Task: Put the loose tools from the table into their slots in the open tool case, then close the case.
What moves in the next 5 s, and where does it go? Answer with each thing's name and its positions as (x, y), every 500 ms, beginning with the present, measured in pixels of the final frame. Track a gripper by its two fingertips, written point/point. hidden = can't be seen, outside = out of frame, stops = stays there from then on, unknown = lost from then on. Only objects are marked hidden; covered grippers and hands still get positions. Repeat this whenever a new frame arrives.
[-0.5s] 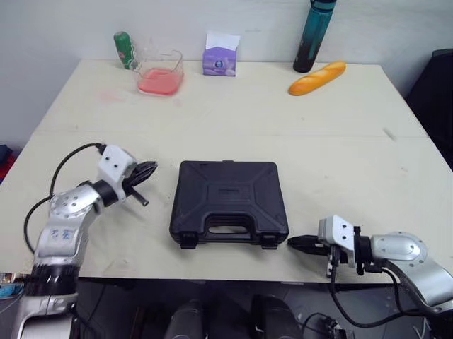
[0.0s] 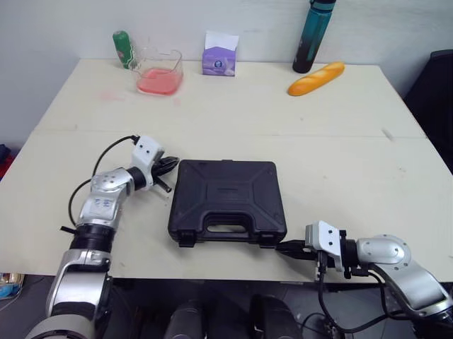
black plastic tool case: (227, 202) (234, 198) (240, 194) (246, 192) (249, 192) (248, 192) (246, 193) (245, 195) (243, 197) (240, 197) (238, 198)
left gripper: (178, 157)/(179, 160) (180, 168)/(180, 171) (181, 178)/(181, 181) (183, 184)/(183, 187) (217, 175)/(217, 178) (275, 167)/(275, 169) (288, 176)/(288, 179) (287, 182)/(286, 185) (286, 186)/(284, 189) (284, 186)/(282, 189) (282, 186)/(280, 189)
right gripper: (275, 249)/(275, 246) (278, 234)/(279, 232) (281, 220)/(282, 218) (287, 212)/(289, 209) (302, 210)/(303, 207) (312, 206)/(314, 203) (309, 205)/(311, 202) (304, 203)/(306, 200) (300, 201)/(302, 198) (297, 199)/(299, 196) (293, 198)/(295, 195)

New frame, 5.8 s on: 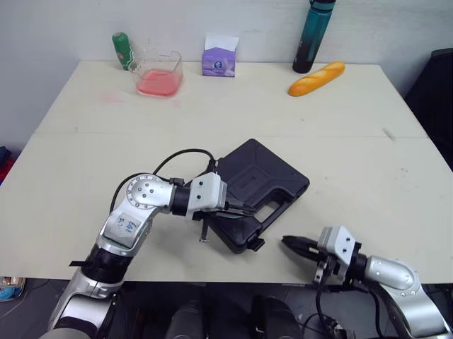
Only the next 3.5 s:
black plastic tool case: (246, 194) (243, 195) (240, 196) (237, 197) (235, 196) stops
left gripper: (256, 210)/(255, 213) (241, 219)/(239, 223) (236, 221)/(234, 225) (234, 220)/(233, 224) (234, 219)/(233, 223) (231, 217)/(230, 221) (216, 211)/(215, 214) (201, 205)/(200, 208)
right gripper: (281, 240)/(282, 237) (271, 254)/(272, 250) (257, 255)/(259, 251) (249, 251)/(250, 248) (243, 247)/(244, 243) (244, 242)/(245, 239) (270, 236)/(271, 232) (297, 229)/(298, 226)

